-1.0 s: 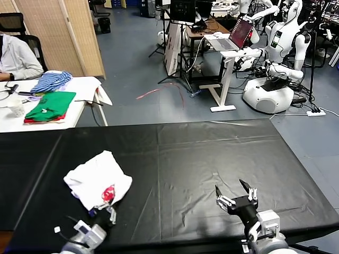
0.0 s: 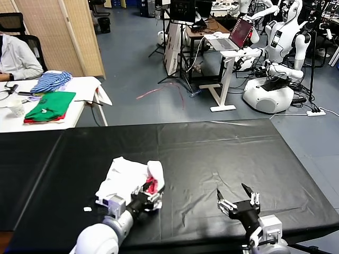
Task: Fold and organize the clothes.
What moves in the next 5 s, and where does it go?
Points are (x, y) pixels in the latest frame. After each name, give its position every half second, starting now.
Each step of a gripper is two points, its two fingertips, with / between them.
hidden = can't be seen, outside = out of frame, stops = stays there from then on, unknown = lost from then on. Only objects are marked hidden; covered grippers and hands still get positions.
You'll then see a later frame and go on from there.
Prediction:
white T-shirt with red print: (131, 184) (134, 185) (135, 185) (135, 185) (135, 185) (135, 185) (150, 184) (181, 178) (188, 176) stops
robot's left gripper: (153, 183)/(166, 188) (154, 187)/(173, 195) (113, 181)/(134, 194) (100, 183)/(122, 194) (98, 183)/(120, 194) (99, 182)/(121, 193) (103, 184)/(125, 195) (112, 189)/(133, 200) (114, 189)/(135, 200) (121, 184)/(143, 194) (129, 182)/(151, 193)
robot's right gripper: (238, 184)/(213, 189) (228, 179)/(204, 186) (190, 189)/(170, 206) (176, 183)/(156, 195) (171, 180)/(151, 189) (167, 182)/(151, 189) (175, 181)/(173, 181) (207, 176)/(205, 176) (216, 171)/(211, 172) (238, 171)/(216, 176) (241, 185)/(219, 191)

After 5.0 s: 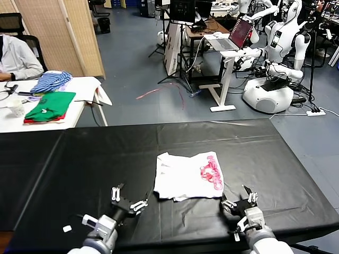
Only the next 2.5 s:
robot's left gripper: (129, 182)/(151, 193) (127, 178)/(149, 187) (111, 172)/(136, 178) (104, 176)/(129, 180) (104, 174)/(129, 179) unknown
robot's right gripper: (241, 185)/(219, 191) (240, 181)/(218, 185) (254, 175)/(228, 176) (251, 182)/(226, 183) (251, 184)/(225, 186) unknown

